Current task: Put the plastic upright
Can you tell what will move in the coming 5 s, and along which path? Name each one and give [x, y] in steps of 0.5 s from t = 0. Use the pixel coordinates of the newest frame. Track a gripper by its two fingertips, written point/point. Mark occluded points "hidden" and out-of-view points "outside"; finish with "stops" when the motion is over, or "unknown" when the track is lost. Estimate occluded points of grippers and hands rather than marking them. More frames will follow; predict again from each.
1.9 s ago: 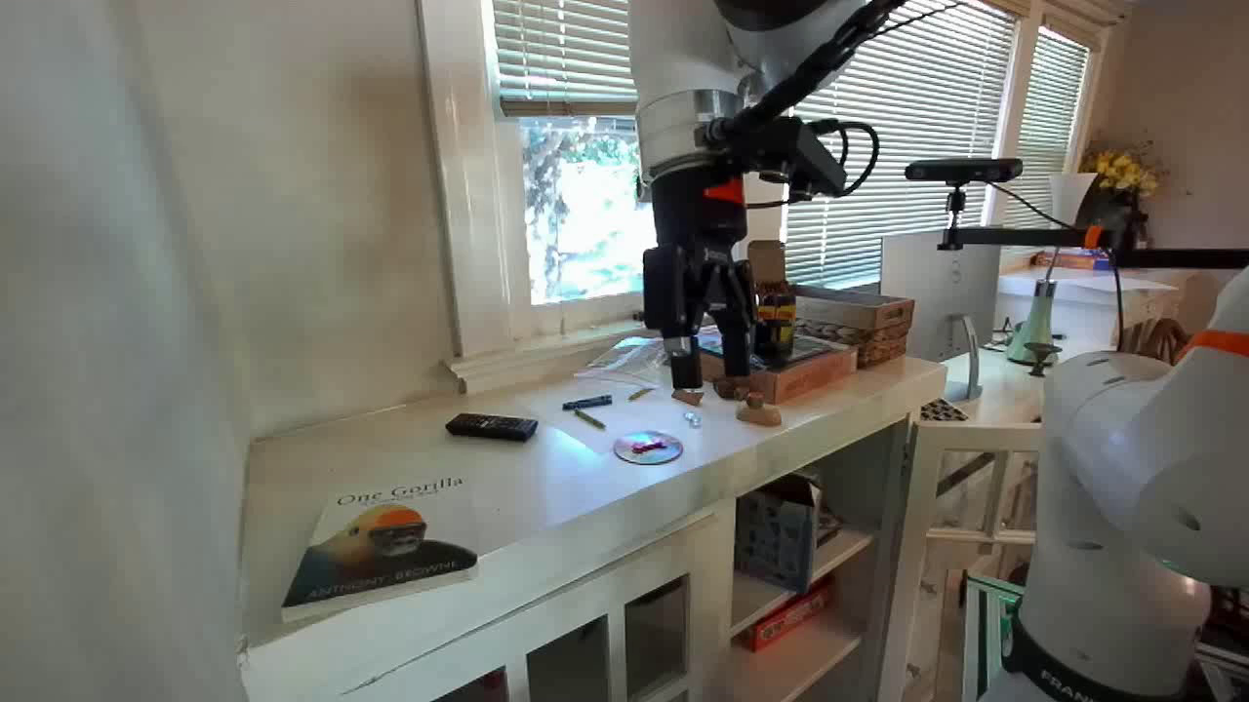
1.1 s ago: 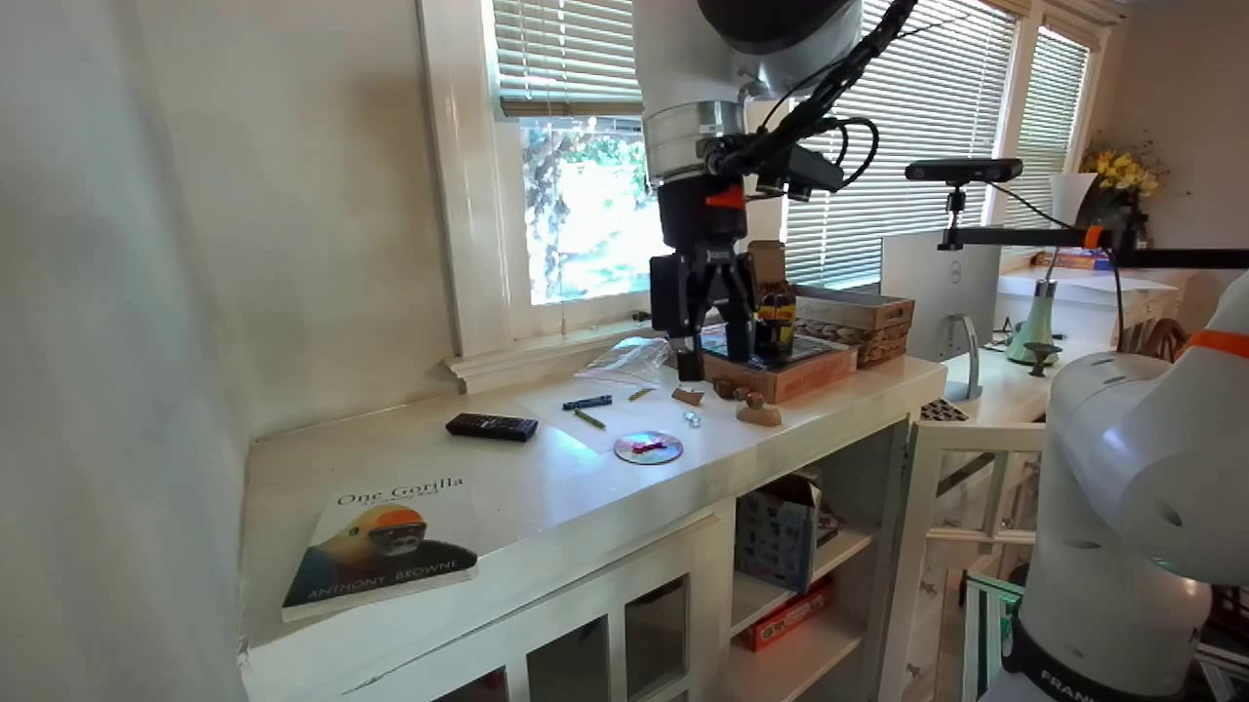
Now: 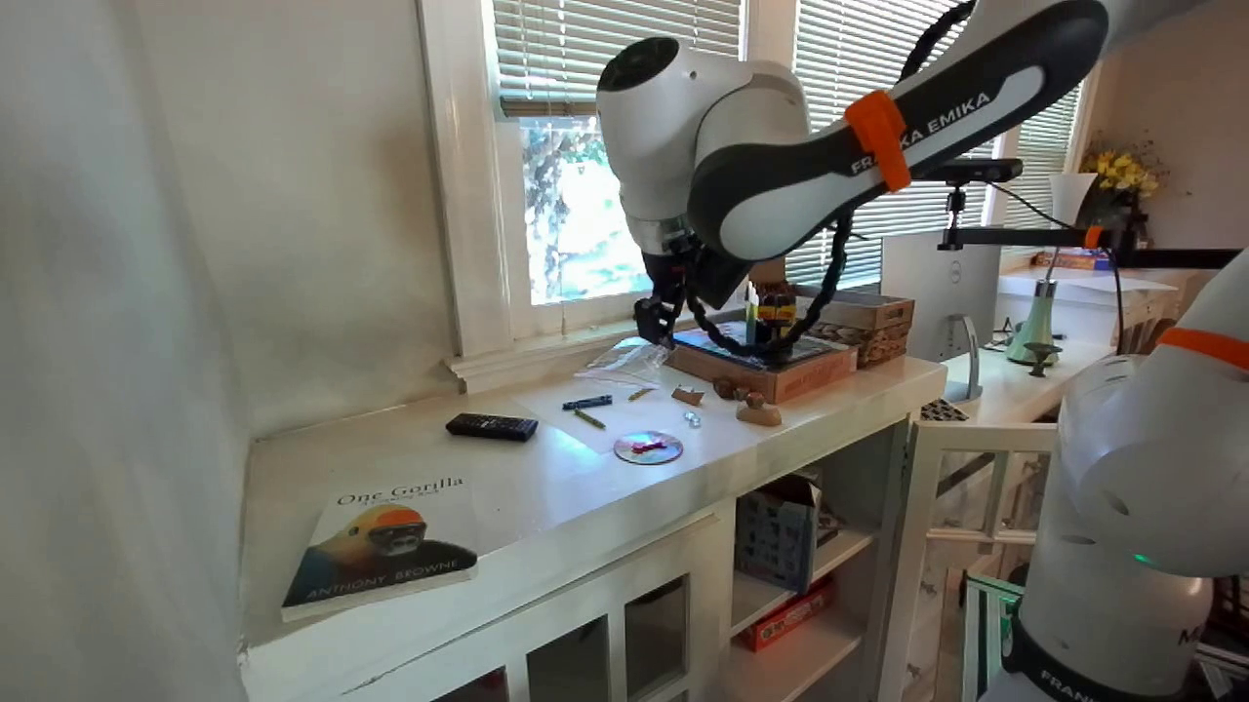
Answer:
gripper: [704, 298]/[669, 343] [693, 312]/[656, 357] [693, 314]/[664, 348] [664, 323]/[657, 331] [643, 352]/[643, 353] [634, 364]/[634, 365] [625, 372]/[625, 373] [625, 366]/[625, 366] [628, 368]/[628, 369] [622, 380]/[622, 380] [624, 386]/[624, 387]

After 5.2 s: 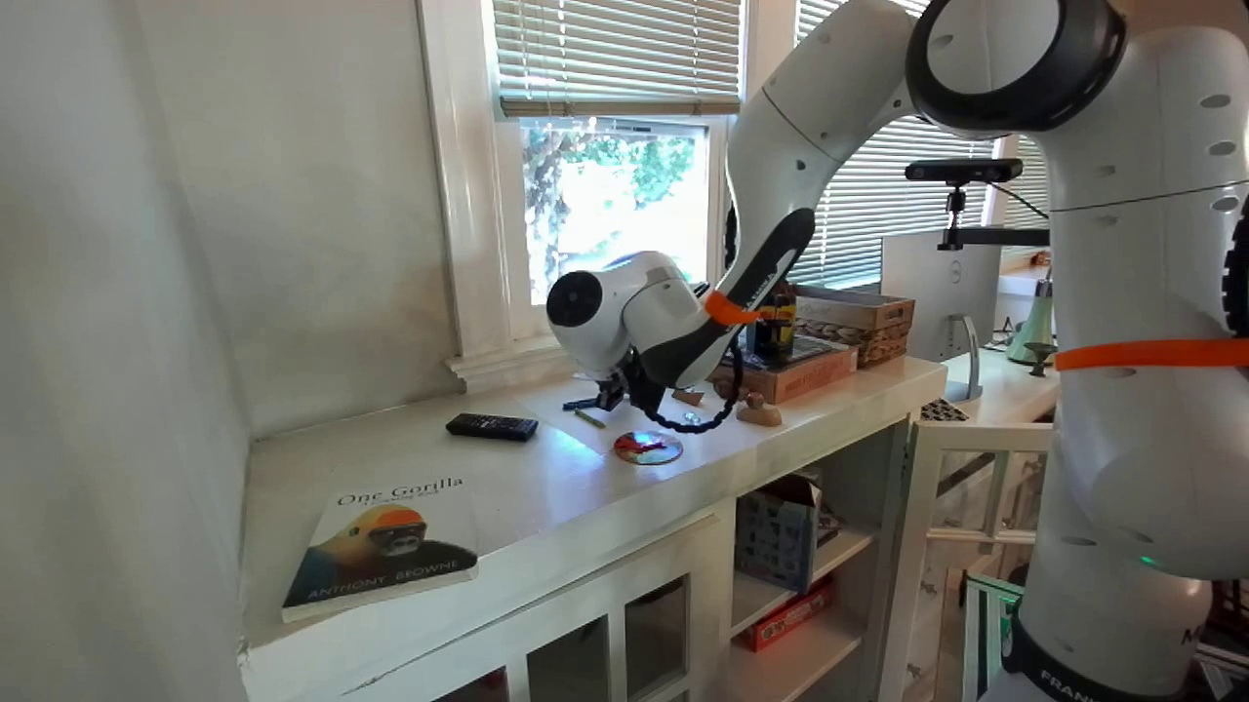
gripper: [624, 388]/[624, 389] [619, 390]/[619, 391] [624, 382]/[624, 382] [624, 371]/[624, 372] [626, 352]/[626, 353] [634, 345]/[633, 347] [638, 327]/[626, 353] [630, 316]/[620, 360] [631, 321]/[619, 361] [636, 331]/[628, 354] [637, 342]/[636, 343]

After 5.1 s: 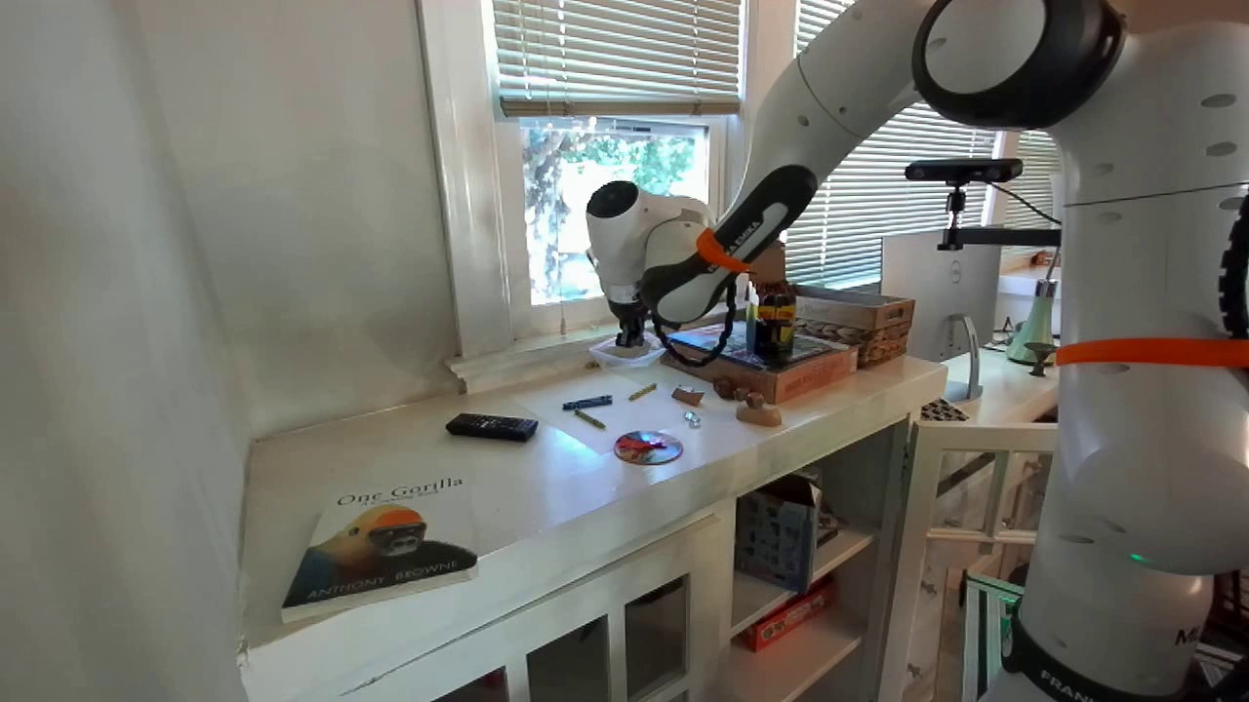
gripper: [637, 342]/[637, 342] [633, 334]/[633, 334] [632, 339]/[632, 340] [634, 356]/[634, 356] [635, 346]/[637, 359] [633, 326]/[638, 363] [630, 314]/[634, 357] [636, 304]/[631, 346] [645, 309]/[635, 348] [654, 309]/[638, 343] [656, 280]/[635, 311]

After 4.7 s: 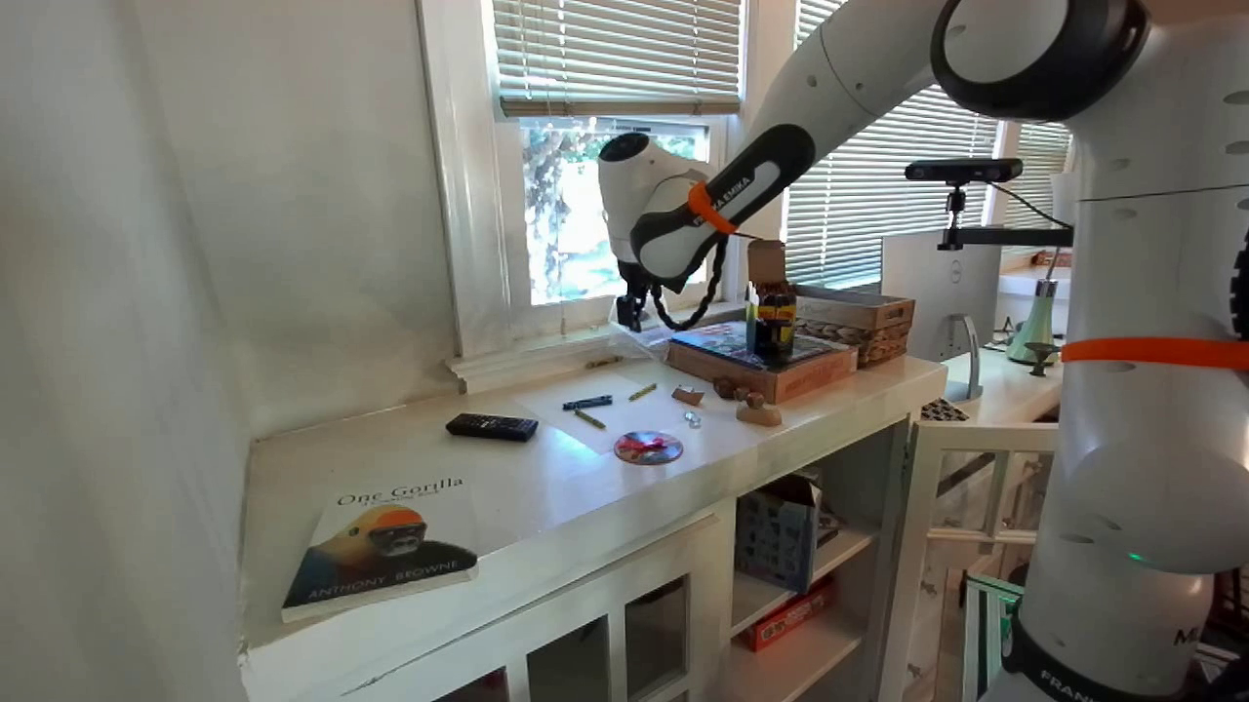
clear plastic bag: [640, 339] [633, 350] [625, 361] [624, 363] [624, 363] [624, 363] [624, 363] [624, 363] [624, 359] stops
gripper: [655, 296]/[636, 329] [661, 273]/[638, 302] [659, 268]/[635, 296] [638, 280]/[614, 316] [629, 328]/[607, 365] [629, 349]/[615, 372] [623, 350]/[609, 375] [619, 351]/[605, 376] [621, 356]/[610, 377] [624, 362]/[624, 362] [626, 331]/[625, 331]

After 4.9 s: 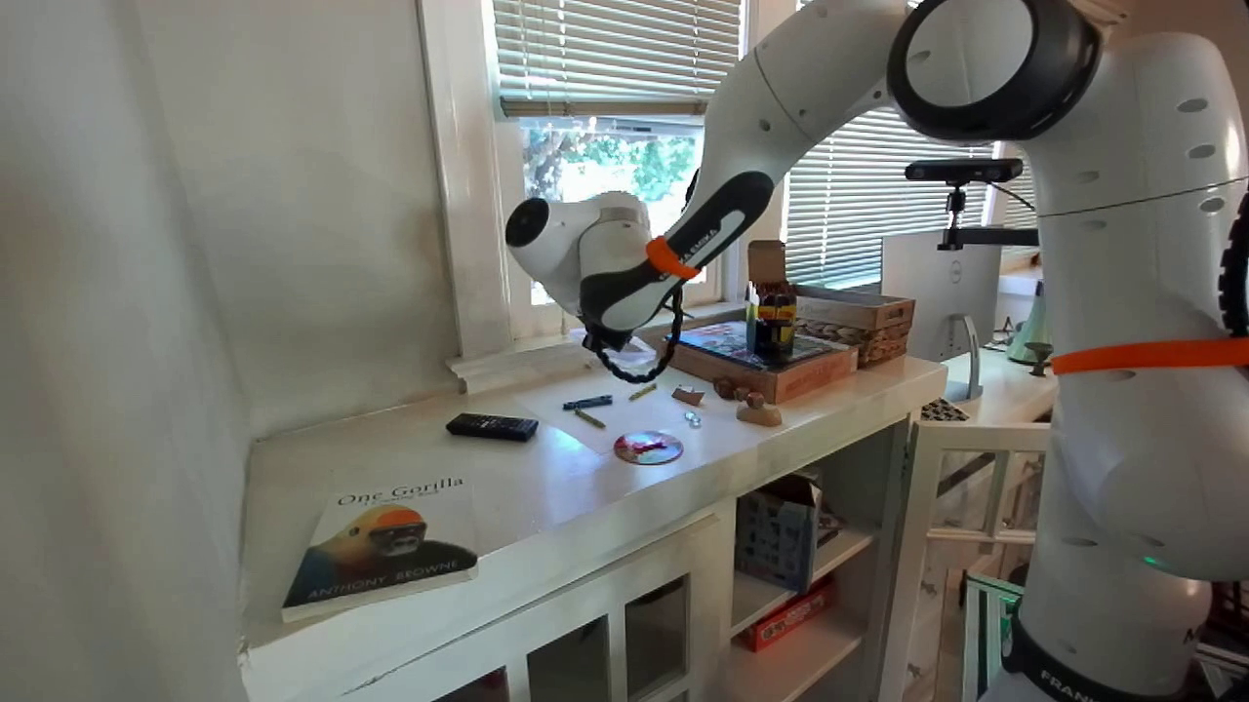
clear plastic bag: [624, 353] [624, 343] [630, 342] [643, 353] [651, 359] [649, 363] stops
gripper: [625, 336]/[625, 337] [632, 311]/[632, 311] [651, 329]/[651, 330] [661, 351]/[661, 352] [669, 359]/[668, 360] [667, 356]/[663, 359] [648, 327]/[627, 344] [635, 311]/[603, 337] [622, 323]/[593, 352] [619, 336]/[584, 361] [619, 336]/[583, 361]

